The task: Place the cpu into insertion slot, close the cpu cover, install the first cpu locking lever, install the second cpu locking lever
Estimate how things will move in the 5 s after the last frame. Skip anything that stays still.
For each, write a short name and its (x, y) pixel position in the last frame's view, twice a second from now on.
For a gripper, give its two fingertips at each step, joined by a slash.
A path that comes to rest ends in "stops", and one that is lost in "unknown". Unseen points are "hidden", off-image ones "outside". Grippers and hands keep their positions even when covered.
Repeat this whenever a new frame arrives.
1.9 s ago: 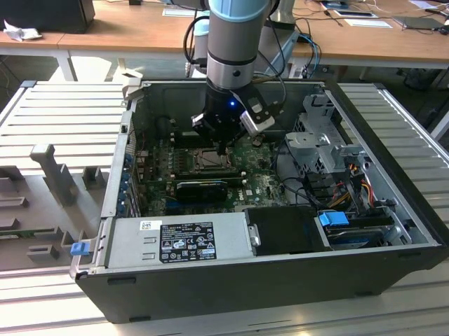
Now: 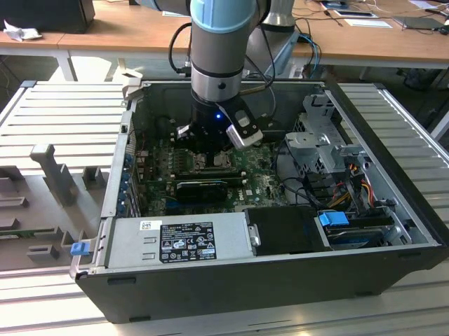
gripper: (209, 164)/(209, 164) (208, 165)/(208, 165) (207, 166)/(207, 166) (207, 166)/(206, 166) (201, 167)/(201, 167) (198, 171)/(198, 171) (196, 173)/(196, 173) (195, 173)/(195, 173) (195, 172)/(194, 172) (194, 170)/(193, 170) (193, 169)/(193, 169)

